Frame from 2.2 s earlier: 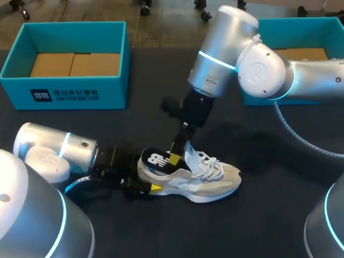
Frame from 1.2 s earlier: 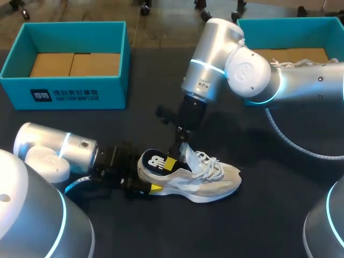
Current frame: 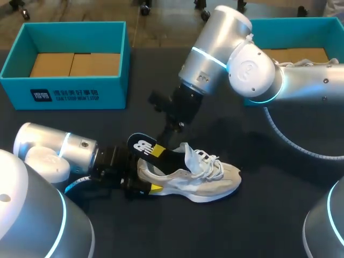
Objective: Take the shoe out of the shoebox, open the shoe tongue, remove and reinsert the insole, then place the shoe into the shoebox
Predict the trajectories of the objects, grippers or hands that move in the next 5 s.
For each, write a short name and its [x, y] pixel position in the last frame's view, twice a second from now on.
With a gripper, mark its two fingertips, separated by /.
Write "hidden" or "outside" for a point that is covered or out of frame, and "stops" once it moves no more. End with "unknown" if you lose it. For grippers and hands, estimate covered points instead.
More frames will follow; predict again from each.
black and blue insole: [171, 161] [158, 140] [154, 126] [161, 105] [166, 86] [185, 78] [201, 72] [215, 68] [223, 64] [229, 64] [231, 79]
robot's right gripper: [154, 156]/[154, 155] [139, 138]/[139, 138] [142, 122]/[142, 121] [142, 89]/[142, 88] [155, 80]/[155, 80] [175, 59]/[174, 59] [191, 60]/[191, 59] [211, 53]/[211, 52] [221, 50]/[220, 50] [227, 45]/[227, 45] [229, 57]/[229, 57]

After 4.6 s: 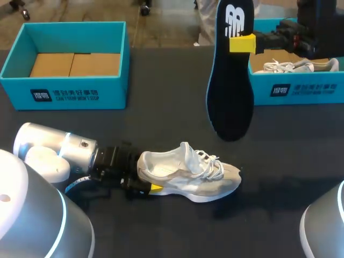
black and blue insole: [231, 64] [231, 82] [232, 84] stops
robot's left gripper: [164, 167]/[162, 188] [164, 167]/[162, 188] [163, 167]/[160, 189] [157, 164]/[153, 187] [154, 160]/[150, 182] [147, 159]/[143, 182] [136, 155]/[132, 179] [133, 149]/[129, 174] stops
robot's right gripper: [229, 46]/[229, 46] [230, 60]/[229, 60] [232, 64]/[232, 64] stops

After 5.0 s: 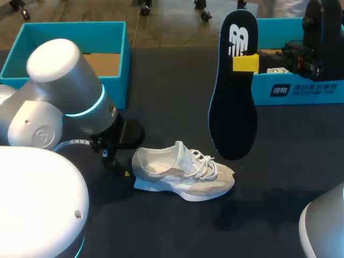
beige and white sneaker: [183, 173] [183, 173] [183, 173] [183, 173] [183, 173] [182, 172] [173, 174] [158, 179] [145, 184] [153, 190] [162, 190]
robot's left gripper: [132, 148]/[127, 174] [135, 148]/[129, 174] [150, 131]/[144, 158] [168, 136]/[164, 162] [173, 146]/[171, 161] [173, 154]/[173, 155] [169, 154]/[168, 155] [159, 153]/[158, 154] [154, 163]/[152, 163] [161, 169]/[159, 169] [173, 171]/[171, 172]

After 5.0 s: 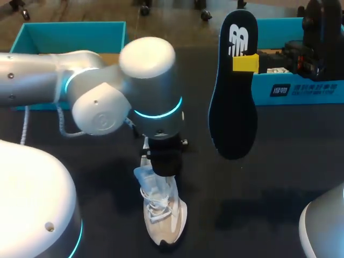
black and blue insole: [233, 86] [233, 86] [233, 86] [233, 86] [233, 86] [236, 85] [234, 83] [228, 81] [221, 82] [219, 86] [215, 89]
robot's left gripper: [173, 171]/[171, 172] [181, 172]/[179, 172] [200, 160]/[178, 162] [197, 123]/[169, 134] [180, 107]/[157, 121] [174, 84]/[162, 105] [168, 81]/[161, 102] [167, 79]/[162, 101] [170, 76]/[169, 97] [171, 75]/[171, 96] [174, 77]/[174, 97]
robot's right gripper: [233, 65]/[233, 65] [233, 65]/[233, 65] [233, 65]/[233, 65] [233, 65]/[233, 65] [233, 65]/[233, 65] [233, 66]/[233, 65] [238, 53]/[238, 53] [231, 48]/[230, 48] [218, 56]/[218, 56] [218, 57]/[218, 58] [212, 63]/[212, 64]

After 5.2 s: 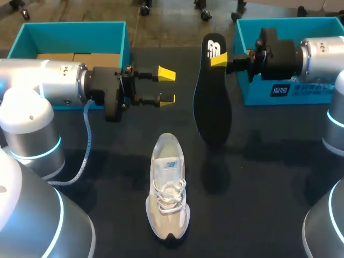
black and blue insole: [213, 91] [198, 95] [193, 92] [192, 92] [193, 92] [187, 93] [171, 97] [166, 88] [165, 76] [164, 83] [162, 84]
robot's left gripper: [175, 78]/[174, 98] [183, 81]/[182, 102] [185, 80]/[185, 98] [190, 84]/[189, 92] [193, 87]/[193, 89] [188, 92]/[188, 93] [171, 93]/[170, 96] [166, 87]/[166, 90] [163, 79]/[163, 81] [162, 86]/[162, 87] [160, 83]/[160, 84]
robot's right gripper: [211, 63]/[211, 64] [196, 67]/[196, 68] [190, 66]/[190, 67] [189, 66]/[189, 67] [189, 66]/[189, 66] [194, 67]/[194, 79] [207, 70]/[207, 93] stops

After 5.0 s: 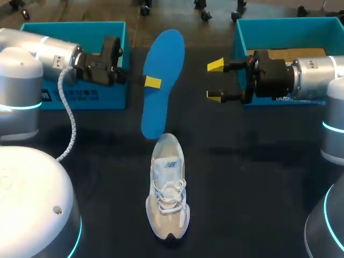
black and blue insole: [162, 84] [161, 86] [164, 93] [166, 96] stops
robot's left gripper: [160, 83]/[160, 84] [159, 78]/[159, 77] [165, 85]/[165, 83] [168, 88]/[168, 86] stops
robot's right gripper: [207, 70]/[207, 93] [207, 70]/[207, 93] [207, 70]/[207, 93] [196, 62]/[206, 86] [175, 41]/[196, 66] [157, 43]/[189, 59] [146, 52]/[182, 58] [166, 41]/[203, 44] [184, 46]/[218, 56] [189, 50]/[213, 69] [196, 54]/[209, 78]

